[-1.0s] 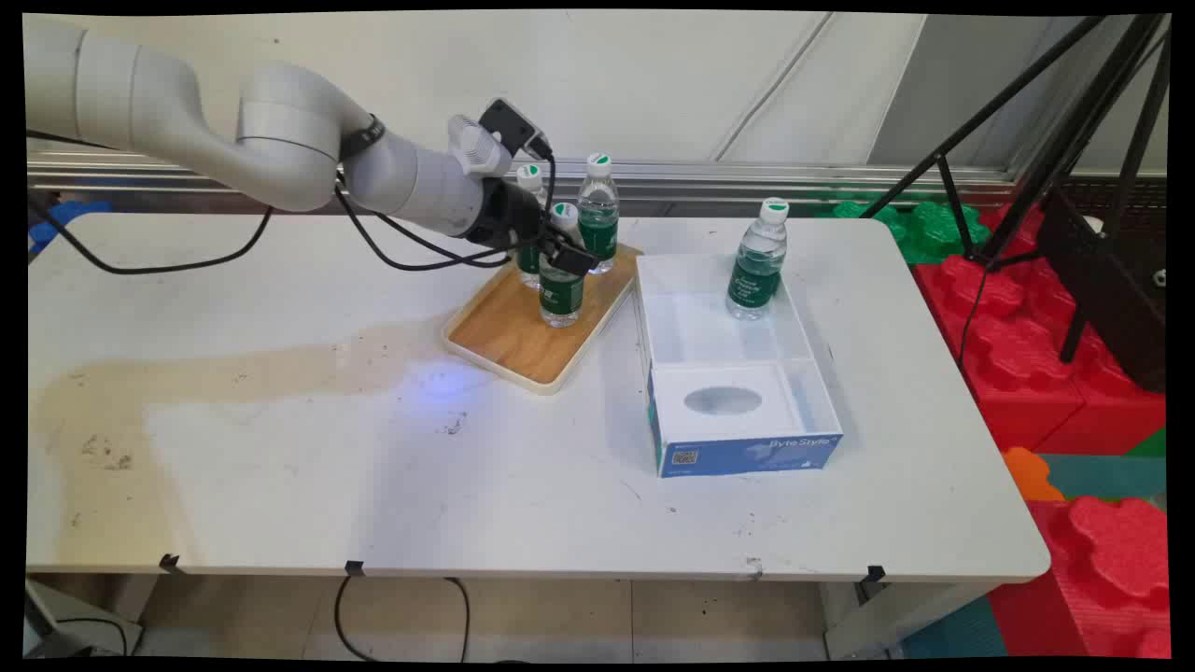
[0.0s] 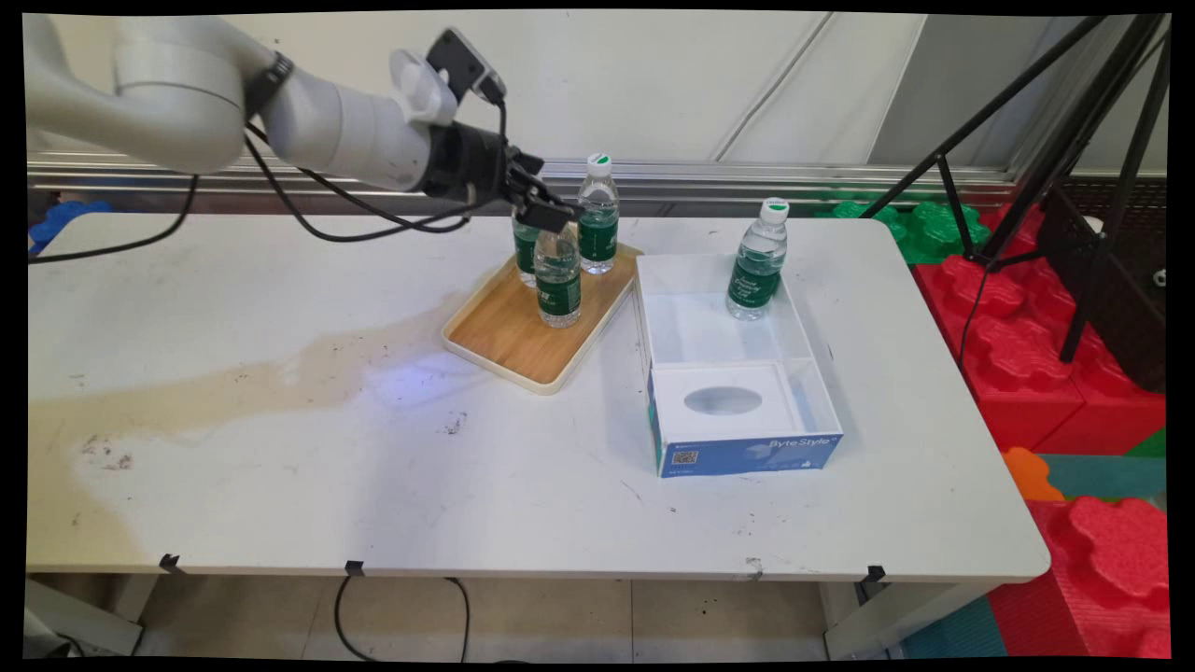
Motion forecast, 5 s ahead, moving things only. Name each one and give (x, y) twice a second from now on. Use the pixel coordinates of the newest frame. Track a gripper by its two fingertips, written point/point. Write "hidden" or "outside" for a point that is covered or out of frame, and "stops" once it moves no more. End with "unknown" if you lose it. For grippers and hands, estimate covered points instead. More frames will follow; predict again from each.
black robot gripper: (573, 217)/(541, 166) (516, 251)/(488, 189) (500, 315)/(474, 256) (518, 334)/(492, 272) (535, 353)/(509, 288) (570, 351)/(542, 285) (639, 305)/(604, 245) (707, 260)/(666, 205) (749, 242)/(707, 192) (768, 248)/(731, 202) (787, 254)/(755, 212)

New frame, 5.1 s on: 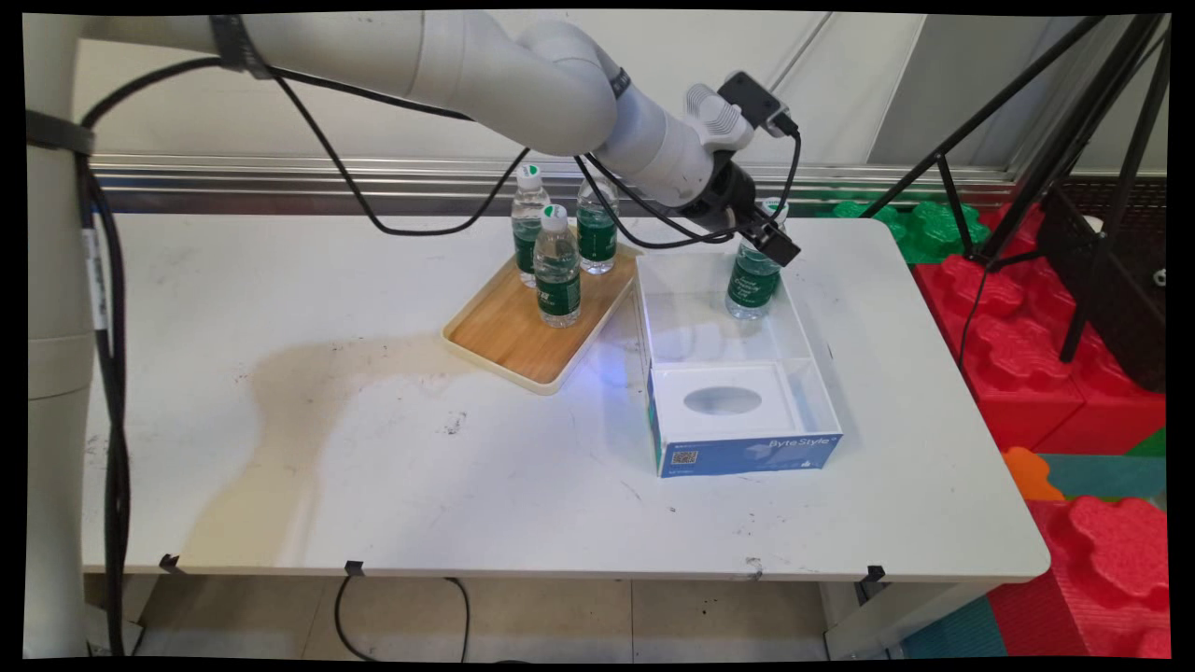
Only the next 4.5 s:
water bottle with green label: (756, 263) (757, 262) (755, 252) (749, 227) (725, 206) (654, 212) (569, 238) (497, 259) (478, 267) (487, 273)
black robot gripper: (792, 256)/(762, 215) (790, 257)/(763, 222) (787, 247)/(761, 216) (781, 220)/(753, 191) (757, 195)/(728, 167) (685, 203)/(655, 170) (599, 230)/(570, 195) (525, 250)/(502, 217) (505, 261)/(483, 228) (513, 265)/(491, 233)

